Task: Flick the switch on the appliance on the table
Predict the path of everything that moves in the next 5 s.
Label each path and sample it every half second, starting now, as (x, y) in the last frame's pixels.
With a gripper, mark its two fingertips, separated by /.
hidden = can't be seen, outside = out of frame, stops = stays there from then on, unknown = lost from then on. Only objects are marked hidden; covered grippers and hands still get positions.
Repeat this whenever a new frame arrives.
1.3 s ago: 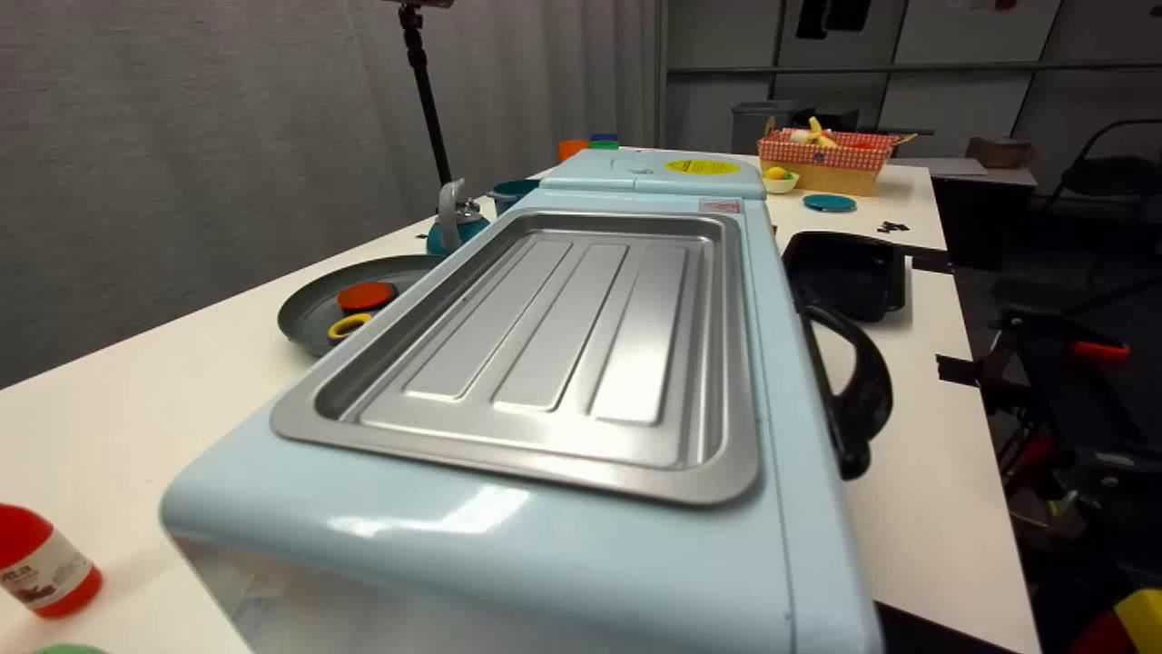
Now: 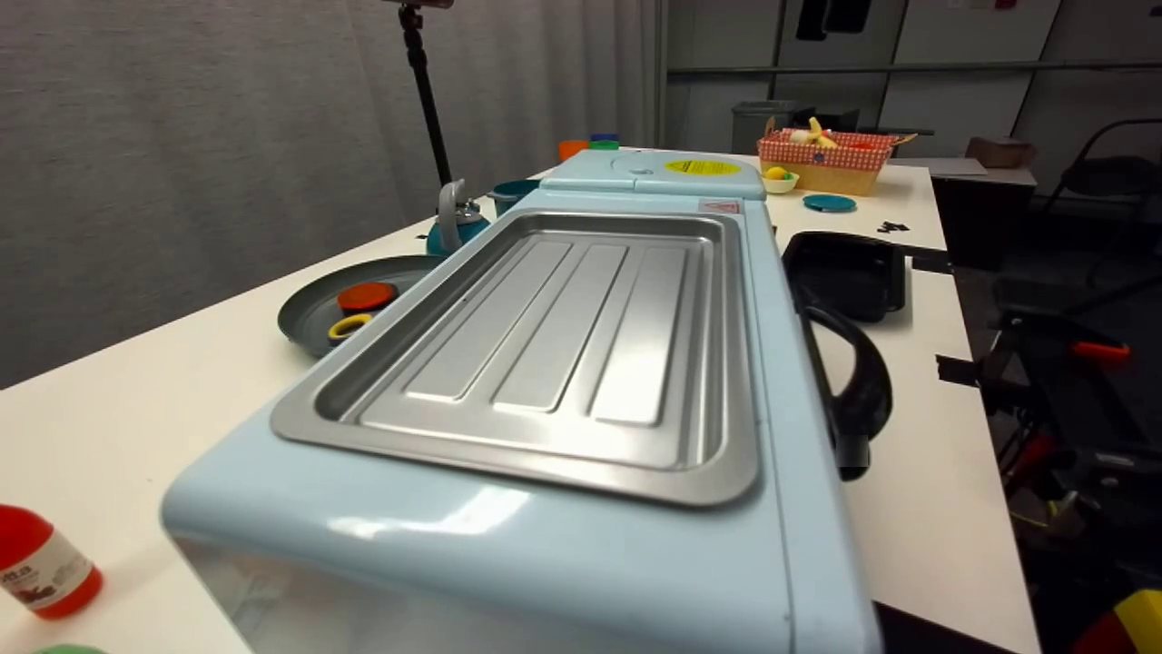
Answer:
gripper: (809, 39)/(840, 34) (808, 68)/(834, 70) (809, 133)/(833, 145) (822, 165)/(852, 182) (854, 200)/(883, 225) (849, 230)/(857, 240) (828, 251)/(828, 252) (803, 254)/(803, 254) (784, 242)/(784, 242) (787, 251)/(787, 251) (790, 258)/(790, 259)

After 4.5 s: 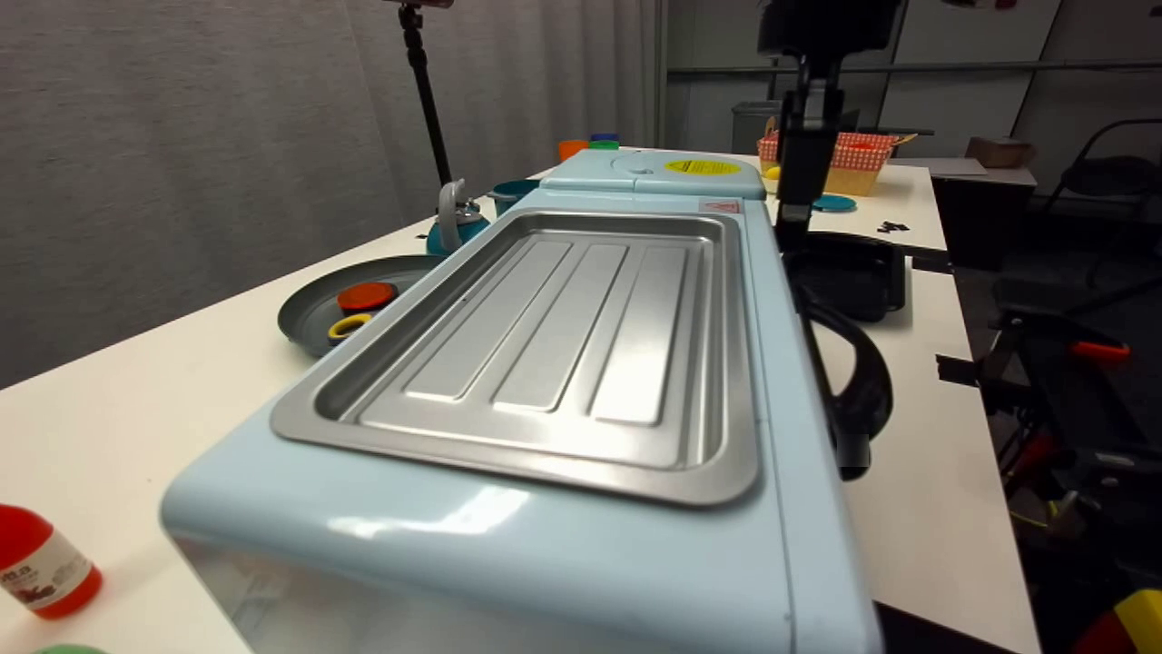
gripper: (788, 251)/(788, 252) (789, 258)/(789, 258) (788, 256)/(788, 256) (786, 254)/(786, 254) (778, 250)/(778, 251) (761, 241)/(761, 241) (760, 224)/(760, 224) (771, 180)/(771, 180) (803, 140)/(803, 140) (828, 92)/(838, 97) outside

